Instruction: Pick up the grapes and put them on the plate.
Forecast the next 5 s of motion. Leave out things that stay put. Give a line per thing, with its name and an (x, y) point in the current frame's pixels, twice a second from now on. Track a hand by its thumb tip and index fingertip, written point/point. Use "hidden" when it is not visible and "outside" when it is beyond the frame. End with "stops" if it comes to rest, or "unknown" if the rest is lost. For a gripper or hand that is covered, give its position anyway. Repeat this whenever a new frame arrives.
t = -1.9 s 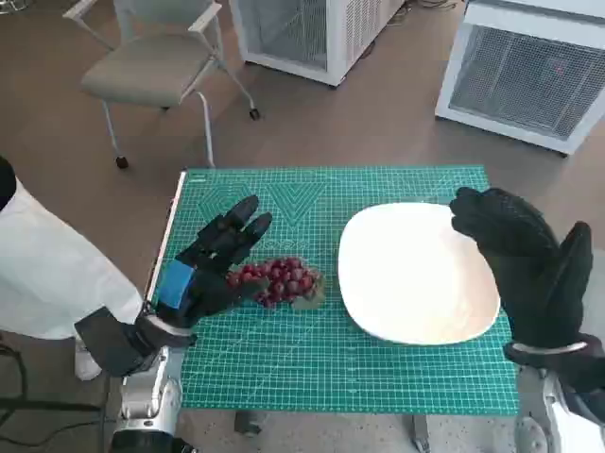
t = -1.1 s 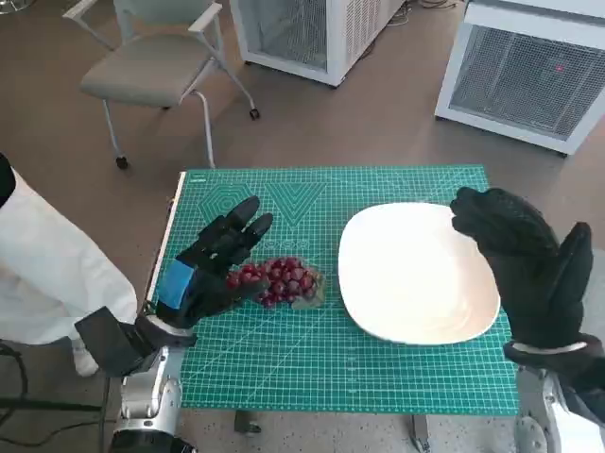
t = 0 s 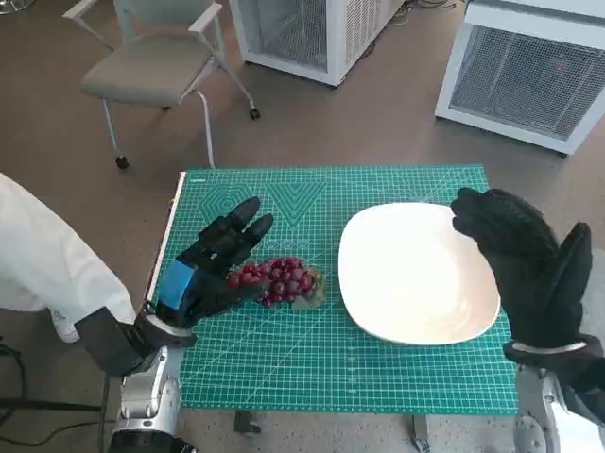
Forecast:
left robot hand: (268, 283)/(271, 218) (267, 284)/(271, 219) (268, 306)/(274, 228) (261, 328)/(273, 239) (266, 328)/(281, 242) (284, 318)/(299, 240) (287, 311)/(301, 243) (289, 305)/(303, 243) (291, 302)/(304, 241) (290, 298)/(305, 250) (287, 293)/(302, 261)

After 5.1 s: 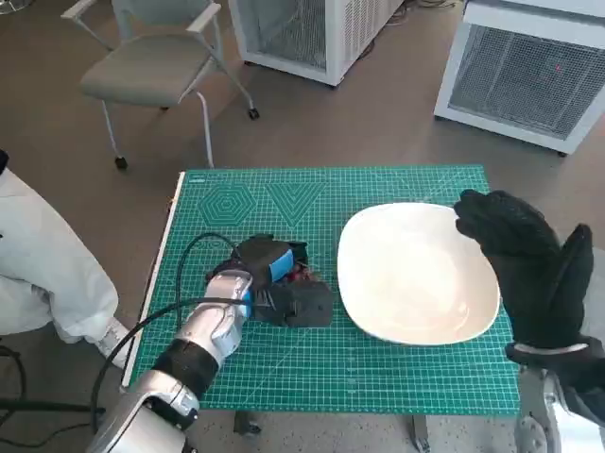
bunch of red grapes: (274, 281) (274, 263) (275, 244) (278, 229) (291, 227) (304, 225) (379, 210) (422, 218) (424, 225) (426, 235) (425, 280)
left robot hand: (286, 293)/(302, 263) (287, 276)/(303, 244) (287, 259)/(305, 225) (290, 245)/(309, 209) (302, 245)/(324, 207) (314, 244)/(339, 204) (387, 232)/(417, 186) (426, 243)/(466, 196) (428, 247)/(467, 202) (430, 259)/(471, 202) (431, 267)/(477, 199)
right robot hand: (583, 226)/(464, 194) (583, 225)/(464, 193) (583, 224)/(464, 192) (584, 224)/(464, 191) (586, 225)/(466, 191) (589, 226)/(467, 192) (602, 235)/(478, 196) (603, 247)/(492, 202) (603, 253)/(503, 205) stops

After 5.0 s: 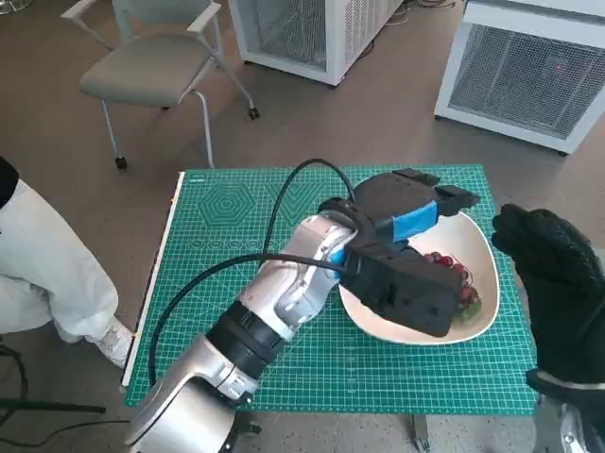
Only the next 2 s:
left robot hand: (431, 267)/(477, 199) (417, 237)/(464, 161) (363, 221)/(387, 131) (302, 246)/(316, 185) (285, 257)/(300, 197)
right robot hand: (603, 255)/(505, 208) (603, 254)/(501, 208) (603, 252)/(500, 205) (603, 247)/(495, 199) (603, 246)/(493, 198)

